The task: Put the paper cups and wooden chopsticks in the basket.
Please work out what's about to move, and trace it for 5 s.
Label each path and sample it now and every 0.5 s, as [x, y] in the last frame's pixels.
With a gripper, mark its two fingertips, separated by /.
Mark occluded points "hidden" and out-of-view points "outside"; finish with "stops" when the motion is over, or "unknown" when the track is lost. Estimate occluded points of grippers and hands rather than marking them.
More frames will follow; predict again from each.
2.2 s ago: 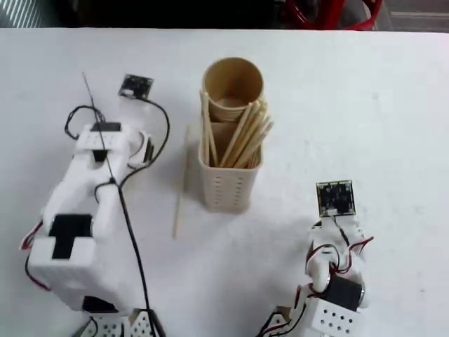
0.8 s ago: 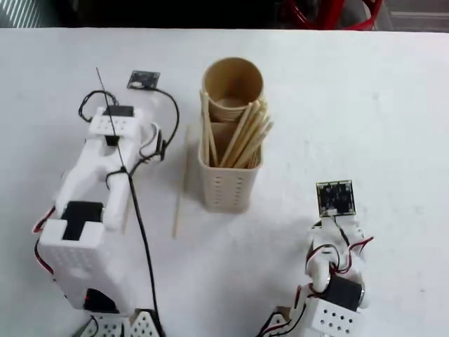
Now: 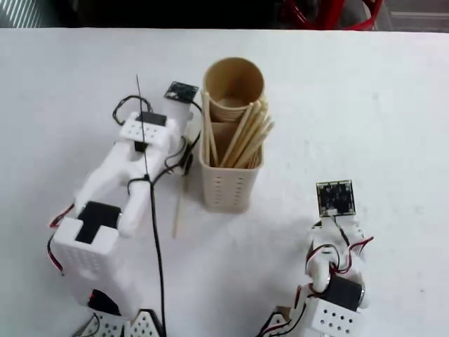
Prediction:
wooden chopstick: [181, 182] [181, 182] [181, 182] [180, 181] [175, 179] [169, 176] [154, 174] [149, 173] stops
left gripper: [168, 166]/[187, 173] [168, 166]/[187, 173] [168, 166]/[187, 172] [171, 167]/[187, 173] [168, 168]/[181, 173] [166, 170]/[174, 173] [149, 166]/[158, 167] [141, 164]/[156, 166] [137, 164]/[161, 167] [128, 164]/[159, 166] [126, 164]/[154, 166]

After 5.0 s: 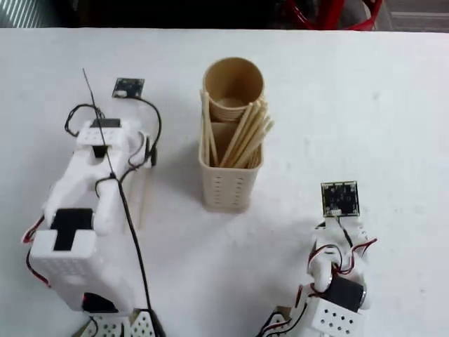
left gripper: [126, 164]/[154, 166] [128, 163]/[154, 166] [129, 163]/[154, 166] [131, 163]/[152, 166] [133, 163]/[149, 165] [134, 163]/[145, 165] [134, 163]/[145, 165] [135, 163]/[152, 166] [136, 163]/[151, 166] stops

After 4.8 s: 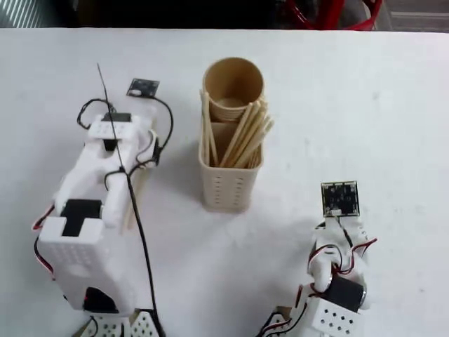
wooden chopstick: [145, 173] [144, 173] [138, 171] [162, 107] [201, 60] [248, 57] [265, 63] [258, 84] [241, 171] stops
wooden chopstick: [140, 177] [140, 176] [135, 175] [159, 113] [197, 66] [245, 61] [262, 67] [255, 86] [240, 166] stops
wooden chopstick: [137, 176] [138, 176] [134, 173] [158, 111] [196, 64] [243, 59] [260, 65] [250, 79] [221, 144] stops
left gripper: [138, 163]/[149, 166] [140, 163]/[148, 165] [138, 145]/[147, 147] [158, 102]/[167, 104] [197, 57]/[206, 59] [246, 51]/[256, 54] [261, 59]/[274, 63] [252, 57]/[268, 62] [213, 67]/[235, 72] [97, 118]/[118, 120] [66, 143]/[82, 141]

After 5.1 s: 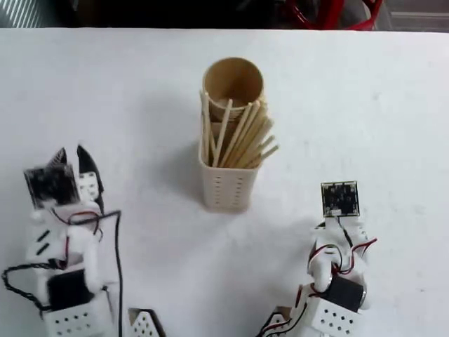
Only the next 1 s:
left gripper: [64, 147]/[79, 144] [90, 192]/[109, 191] [91, 192]/[109, 191]

